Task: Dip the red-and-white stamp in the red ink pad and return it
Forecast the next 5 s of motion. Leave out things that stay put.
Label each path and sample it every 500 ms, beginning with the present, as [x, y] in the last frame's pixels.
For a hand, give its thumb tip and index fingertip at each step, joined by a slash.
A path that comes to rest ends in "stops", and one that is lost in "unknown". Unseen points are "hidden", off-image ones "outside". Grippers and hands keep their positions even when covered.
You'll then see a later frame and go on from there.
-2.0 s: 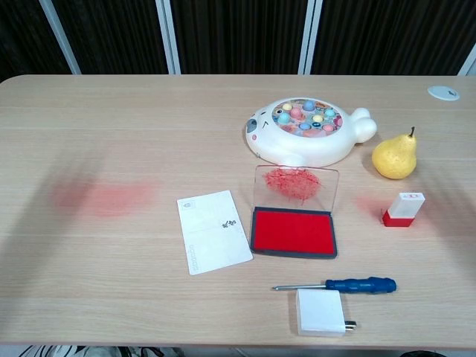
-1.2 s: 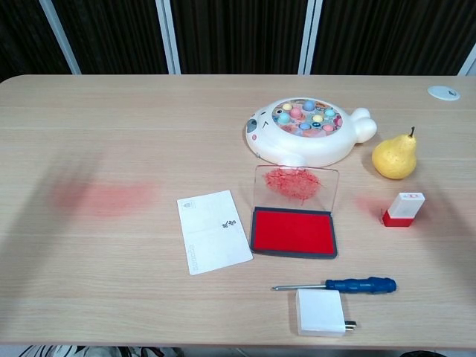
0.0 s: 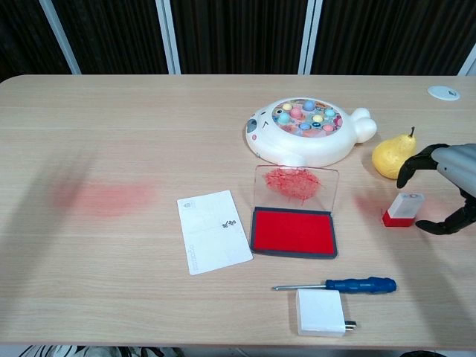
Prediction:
red-and-white stamp: [403, 210] [403, 210] [403, 210] [404, 209] [395, 208] [365, 209] [319, 209] [284, 208] [284, 212] [282, 219] [286, 222]
right robot hand: [416, 223]/[399, 186] [411, 222]/[395, 196] [409, 218]/[398, 200] [408, 214]/[399, 199] [399, 211]/[389, 196] [371, 213]/[359, 196] [324, 214]/[313, 195] [290, 213]/[280, 192] [289, 216]/[279, 197] [286, 223]/[276, 207] [289, 227]/[280, 210]

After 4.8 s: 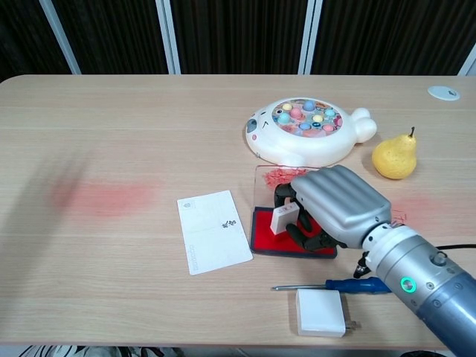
red-and-white stamp: [284, 222] [288, 223] [290, 208] [292, 215] [303, 206] [357, 180] [404, 185] [402, 194] [399, 200] [402, 204] [406, 205]
right robot hand: [288, 226]/[279, 210] [292, 228]/[283, 211] [294, 211]/[285, 193] [296, 219]/[287, 202] [307, 210]/[297, 192] [361, 184]/[352, 166] [409, 189]/[401, 172] [407, 198]/[399, 181] [404, 204]/[396, 187] [407, 208]/[399, 192] [408, 210]/[402, 193]

